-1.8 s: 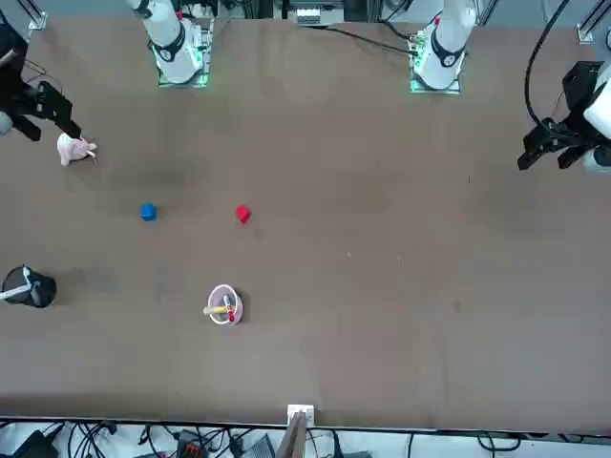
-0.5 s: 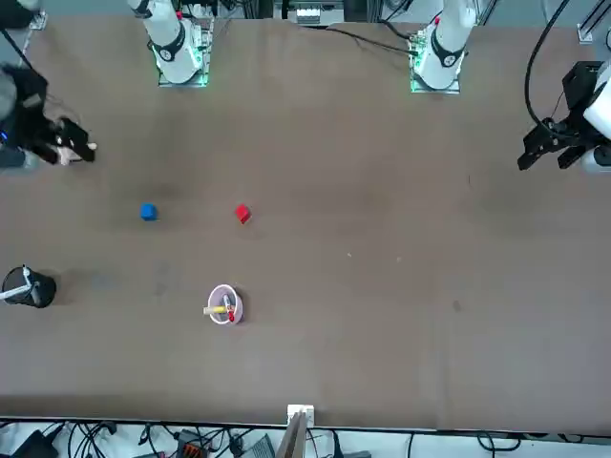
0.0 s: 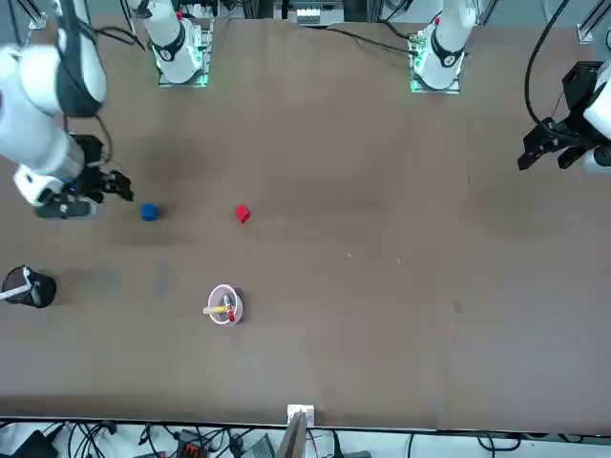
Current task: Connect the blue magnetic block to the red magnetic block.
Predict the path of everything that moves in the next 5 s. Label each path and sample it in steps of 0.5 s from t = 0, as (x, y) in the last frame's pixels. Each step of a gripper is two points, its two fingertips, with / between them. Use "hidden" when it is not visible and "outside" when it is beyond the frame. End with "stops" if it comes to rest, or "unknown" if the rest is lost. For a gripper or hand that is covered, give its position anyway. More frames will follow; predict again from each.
blue magnetic block: (148, 212) (148, 212) (148, 212) (148, 212) (148, 212) (147, 218) (152, 226) (161, 228) (162, 227) (162, 227) hidden
left gripper: (131, 198)/(100, 200) (147, 204)/(121, 206) (152, 208)/(129, 210) (157, 212)/(136, 213) (157, 215)/(140, 215) (155, 220)/(140, 220) (160, 227)/(145, 227) (169, 229)/(153, 229) (172, 229)/(152, 229) (179, 228)/(156, 229) (206, 217)/(182, 221)

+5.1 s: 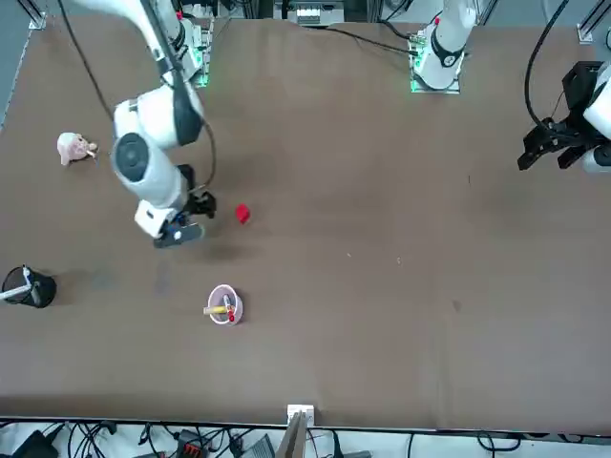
red magnetic block: (243, 214) (243, 214) hidden hidden hidden hidden hidden hidden (190, 229) (180, 228) (180, 231)
left gripper: (213, 215)/(189, 219) (247, 206)/(229, 218) (262, 201)/(242, 218) (256, 204)/(238, 219) (251, 207)/(237, 220) (249, 208)/(238, 219) (245, 208)/(233, 219) (222, 213)/(209, 220) (198, 225)/(183, 231) (185, 227)/(173, 225) (183, 233)/(175, 226)

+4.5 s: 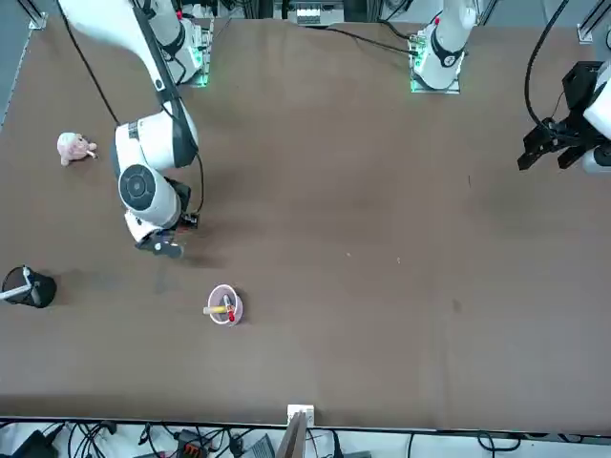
left gripper: (185, 227)/(173, 225) (183, 233)/(175, 226) (181, 239)/(177, 226) (180, 244)/(180, 227) (178, 242)/(178, 225) (176, 240)/(176, 222) (176, 238)/(176, 221) (175, 237)/(175, 219) (173, 238)/(173, 217) (169, 241)/(168, 217) (164, 245)/(163, 216)

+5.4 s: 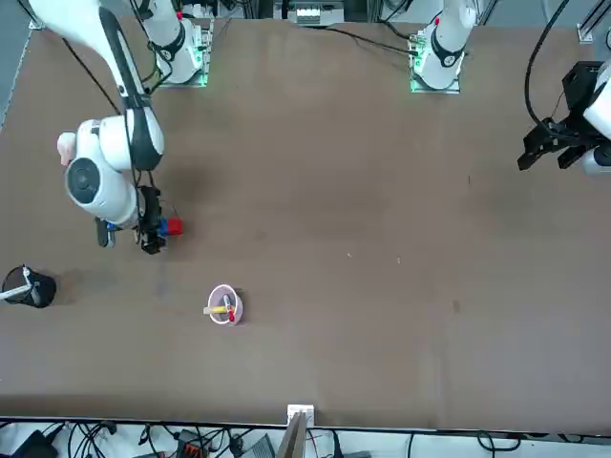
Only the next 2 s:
left gripper: (160, 247)/(158, 216) (140, 240)/(128, 207) (121, 220)/(99, 194) (102, 188)/(72, 175) (84, 156)/(45, 156)

